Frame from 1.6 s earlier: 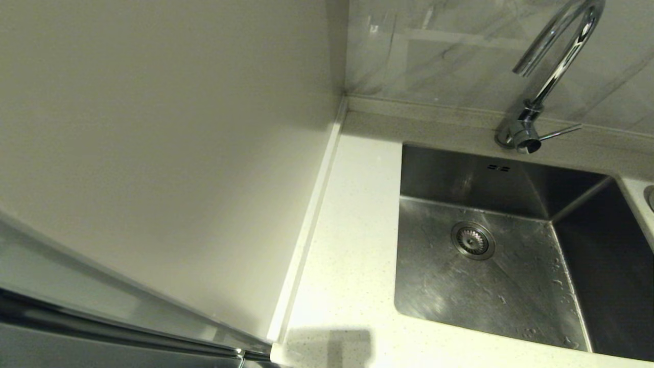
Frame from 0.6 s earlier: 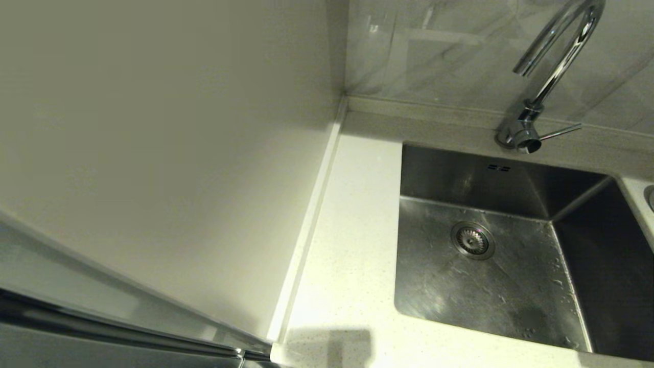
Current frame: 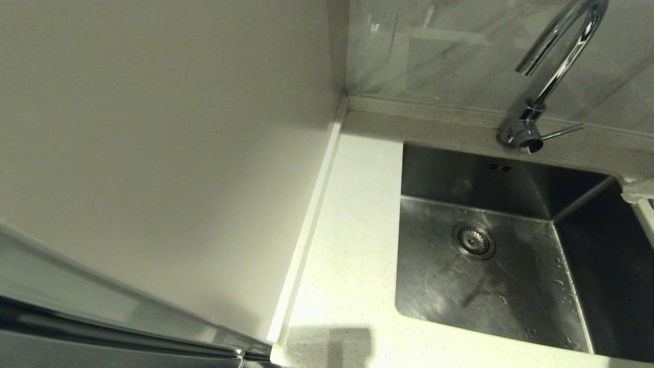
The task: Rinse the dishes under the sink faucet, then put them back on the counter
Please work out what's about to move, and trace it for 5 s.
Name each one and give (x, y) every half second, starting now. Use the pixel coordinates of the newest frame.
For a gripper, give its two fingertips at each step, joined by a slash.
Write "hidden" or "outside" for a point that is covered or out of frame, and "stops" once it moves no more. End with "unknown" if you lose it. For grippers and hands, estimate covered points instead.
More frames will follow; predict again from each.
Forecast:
grey-blue bowl: (651, 198) (651, 198) (651, 198) (651, 198) (651, 198) (651, 198) (651, 198) (651, 198) hidden hidden (646, 216)
robot's right gripper: (629, 189)/(631, 189) outside outside outside outside outside outside outside outside outside (636, 229)/(638, 229)

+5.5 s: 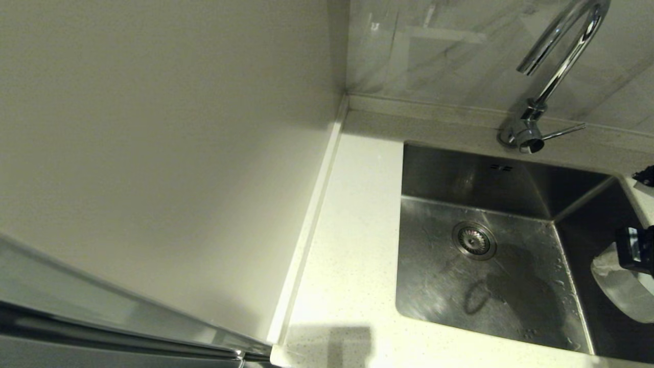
grey-blue bowl: (631, 281) (616, 250) (577, 233) (550, 225) (539, 233) stops
robot's right gripper: (600, 264)/(602, 264) (581, 239)/(583, 239) (539, 229)/(541, 229) (517, 222)/(518, 222) (512, 229)/(513, 229) (503, 226)/(527, 226) (524, 208)/(566, 209) (598, 179)/(641, 181) (621, 104)/(623, 104) (580, 104)/(581, 104) (568, 109)/(570, 109)

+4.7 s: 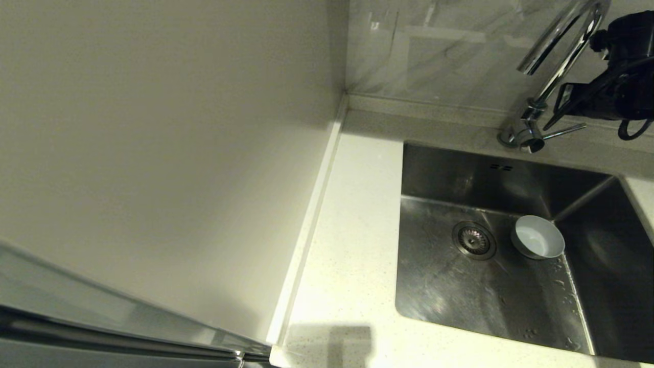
robot's right gripper: (575, 105)/(576, 106) (566, 110)/(568, 110) (570, 127)/(571, 127) (577, 132)/(578, 132) (583, 126)/(585, 126) (653, 125)/outside outside outside outside outside outside

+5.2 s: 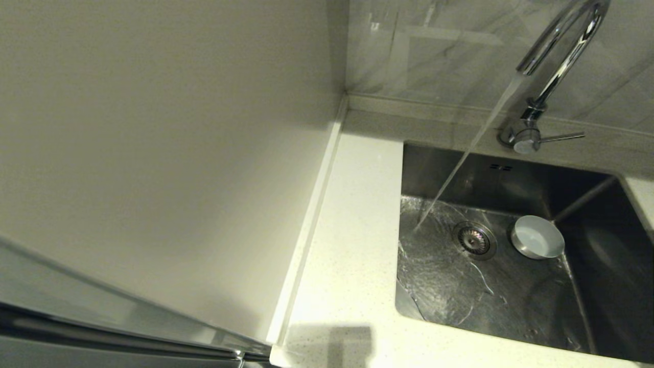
pink bowl: hidden hidden (646, 222) (607, 240) (559, 244) (540, 255) (525, 263) (515, 269) stops
robot's right gripper: outside outside (639, 211)/(641, 211) (572, 233)/(573, 233) (528, 242)/(529, 242) (506, 255)/(507, 254) (498, 260)/(507, 260) (492, 253)/(524, 253) (583, 235)/(644, 240) outside outside

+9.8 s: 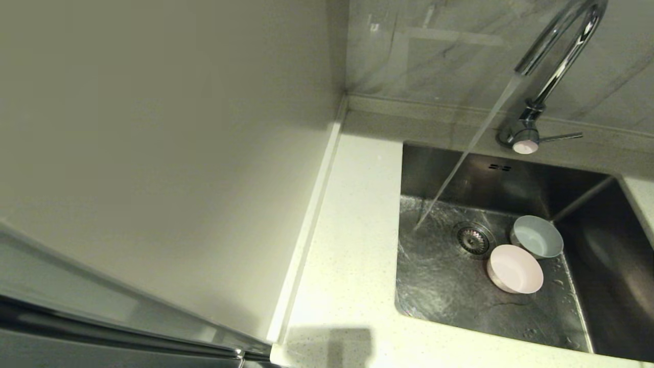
pale green bowl: hidden hidden hidden hidden (643, 264) (615, 266) (588, 269) (572, 272) (560, 279) stops
robot's right gripper: outside outside outside outside (616, 244)/(618, 245) (577, 255)/(578, 255) (549, 260)/(551, 261) (537, 263)/(538, 263) (525, 259)/(549, 266) (533, 252)/(574, 266) (595, 259)/(653, 284)

